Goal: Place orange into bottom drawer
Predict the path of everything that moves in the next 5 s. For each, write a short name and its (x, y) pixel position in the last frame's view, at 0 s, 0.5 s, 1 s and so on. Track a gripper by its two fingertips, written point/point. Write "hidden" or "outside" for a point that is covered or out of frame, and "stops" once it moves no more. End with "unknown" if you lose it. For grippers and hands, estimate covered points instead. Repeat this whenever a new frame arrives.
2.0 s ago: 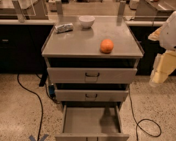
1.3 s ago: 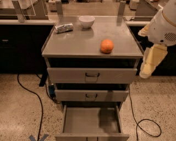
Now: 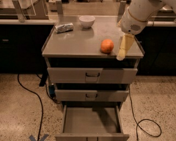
robot gripper: (120, 58)/(118, 25) (118, 54)/(115, 22) (117, 53)/(115, 24) (116, 53)/(113, 27) (112, 54)/(109, 29) (109, 54)/(105, 29) (108, 55)/(105, 31) (108, 57)/(105, 34) (107, 58)/(105, 37) (106, 54)/(105, 41) (105, 53)/(105, 41)

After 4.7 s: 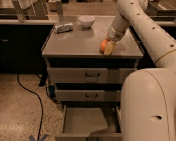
orange: (107, 46) (106, 45) (108, 44) (111, 45) (110, 49) (109, 55) (103, 65) (97, 77) (99, 86) (105, 95) (111, 103)
robot gripper: (106, 54)/(105, 41) (105, 53)/(104, 41) (107, 51)/(106, 38) (109, 55)/(108, 39) (109, 59)/(107, 43) (107, 65)/(105, 48) (102, 75)/(99, 58) (96, 86)/(93, 71) (99, 95)/(96, 80) (105, 104)/(102, 88) (111, 113)/(108, 96)

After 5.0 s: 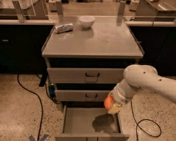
orange: (111, 103) (109, 104) (108, 104) (106, 105) (106, 108) (109, 113) (106, 117) (101, 123) (98, 125) (96, 125) (94, 124)
robot gripper: (111, 113)/(108, 96) (109, 113)/(107, 97) (107, 113)/(105, 97) (104, 114)/(103, 99) (104, 116)/(103, 103) (107, 121)/(106, 107) (104, 125)/(103, 112) (99, 131)/(98, 119) (95, 133)/(95, 121) (93, 132)/(94, 121) (91, 131)/(92, 121)

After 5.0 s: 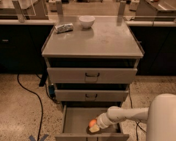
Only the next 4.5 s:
orange: (94, 124) (93, 125) (93, 125) (93, 125) (94, 123) (95, 121) (96, 121) stops
robot gripper: (91, 131)/(92, 121) (90, 130)/(91, 121) (90, 130)/(91, 122) (90, 129)/(91, 122) (91, 127)/(92, 120) (92, 125)/(93, 118) (93, 124)/(94, 118) stops

